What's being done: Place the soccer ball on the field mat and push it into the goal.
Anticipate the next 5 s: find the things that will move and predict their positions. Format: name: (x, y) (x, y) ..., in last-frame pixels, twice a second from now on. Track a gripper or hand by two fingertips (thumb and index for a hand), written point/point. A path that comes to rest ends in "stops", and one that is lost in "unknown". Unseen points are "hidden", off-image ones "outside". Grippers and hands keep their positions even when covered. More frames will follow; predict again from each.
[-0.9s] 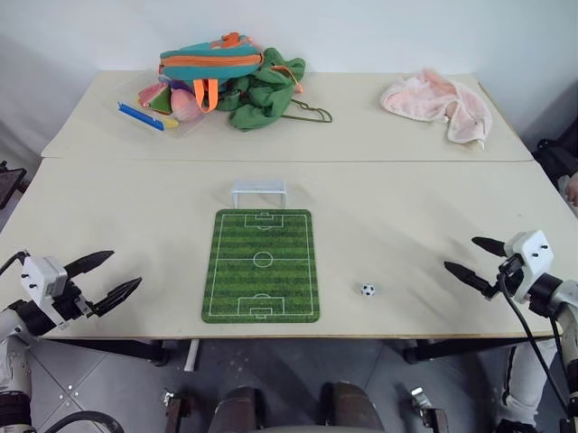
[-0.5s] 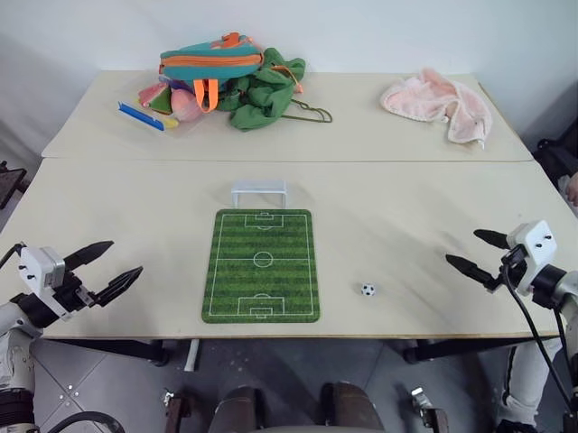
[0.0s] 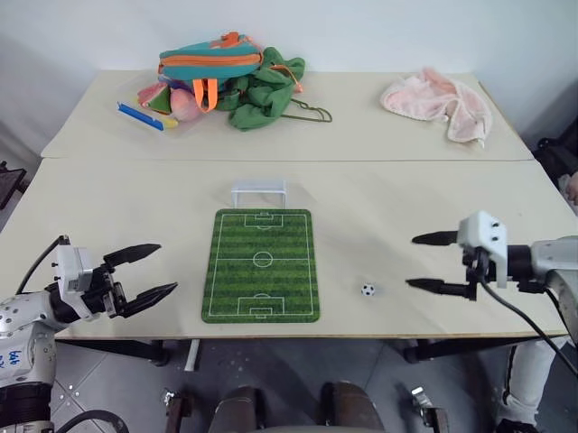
small black and white soccer ball: (368, 290) (367, 290) (367, 284) (344, 272) (261, 294) (260, 298) (259, 306) (256, 307) (255, 305) (247, 277) (238, 223)
left gripper: (162, 245)/(178, 283) (182, 260)/(193, 301) (176, 265)/(190, 308) (174, 269)/(185, 313) (170, 265)/(180, 306) (166, 274)/(176, 316) (166, 275)/(177, 316) (168, 270)/(178, 311) (166, 272)/(177, 313) (163, 270)/(174, 312) (160, 248)/(173, 290)
right gripper: (412, 240)/(406, 281) (368, 270)/(377, 311) (358, 275)/(362, 294) (335, 264)/(339, 281) (254, 288)/(258, 304) (252, 292)/(257, 307) (248, 294)/(256, 317) (238, 277)/(246, 304) (241, 307)/(245, 317) (241, 274)/(244, 279) (264, 212)/(265, 217)
human hand: (568, 195)/(572, 202) (566, 193)/(570, 201) (568, 195)/(572, 202) (565, 191)/(568, 199) (567, 196)/(571, 204) (562, 190)/(565, 199) (556, 187)/(559, 195) stops

